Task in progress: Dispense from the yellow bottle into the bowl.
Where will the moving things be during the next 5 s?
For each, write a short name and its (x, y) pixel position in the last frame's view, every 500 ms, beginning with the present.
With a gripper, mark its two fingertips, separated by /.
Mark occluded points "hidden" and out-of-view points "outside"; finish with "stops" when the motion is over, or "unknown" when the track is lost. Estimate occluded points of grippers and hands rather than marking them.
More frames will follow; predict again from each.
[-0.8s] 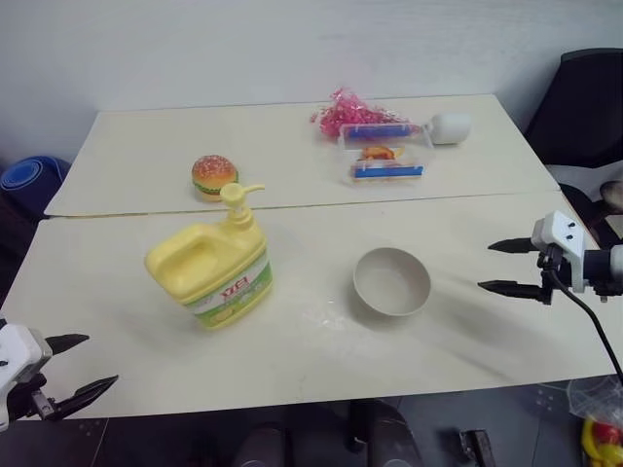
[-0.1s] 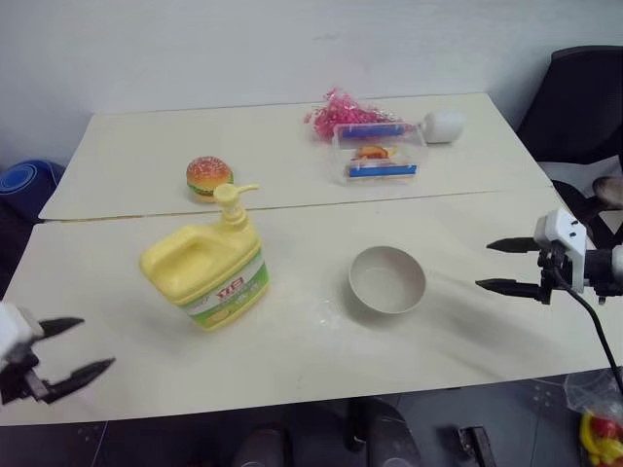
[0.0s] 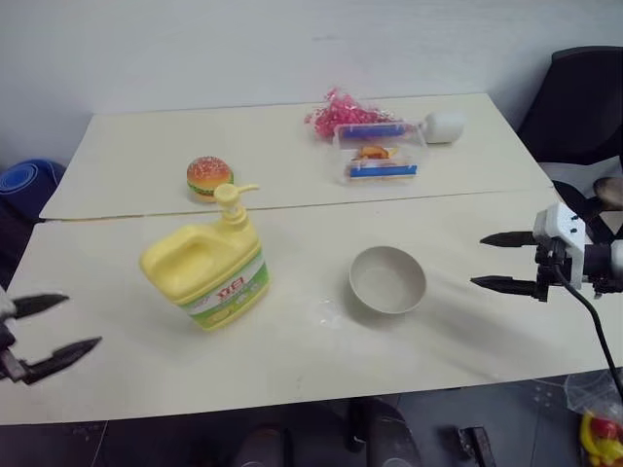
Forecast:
grey bowl: (387, 280) (381, 279) (379, 279) (378, 279) (374, 275) (348, 233) (287, 201) (256, 190) (244, 187) (237, 185) (235, 185)
left gripper: (70, 297)/(102, 339) (180, 310)/(171, 395) (212, 311)/(199, 398) (225, 310)/(216, 387) (227, 290)/(221, 366) (155, 148)/(172, 220) (166, 169)/(168, 174) (187, 184)/(188, 189) (193, 189)/(193, 194) (194, 193)/(194, 198) (194, 197)/(194, 201)
right gripper: (479, 241)/(470, 280) (412, 283)/(419, 334) (383, 295)/(390, 335) (364, 300)/(367, 323) (366, 301)/(366, 311) (347, 264)/(345, 272) (291, 231)/(291, 241) (265, 218)/(267, 232) (256, 215)/(257, 231) (251, 214)/(252, 229) (249, 214)/(250, 229)

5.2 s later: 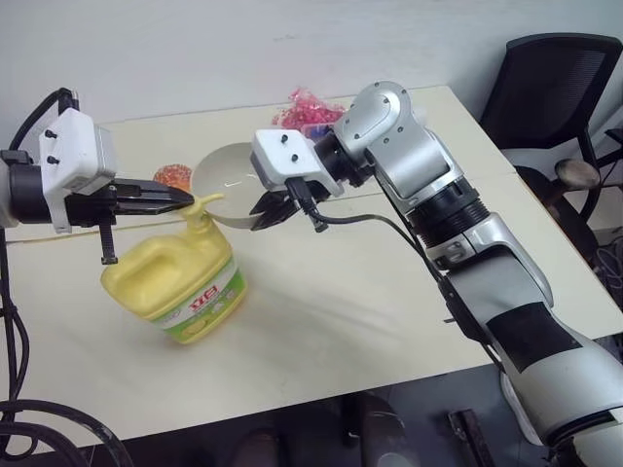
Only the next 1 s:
grey bowl: (235, 186) (241, 193) (267, 202)
left gripper: (194, 198)/(195, 202) (194, 202)/(195, 206) (169, 163)/(175, 189)
right gripper: (249, 214)/(250, 230) (252, 218)/(254, 234) (276, 230)/(277, 243)

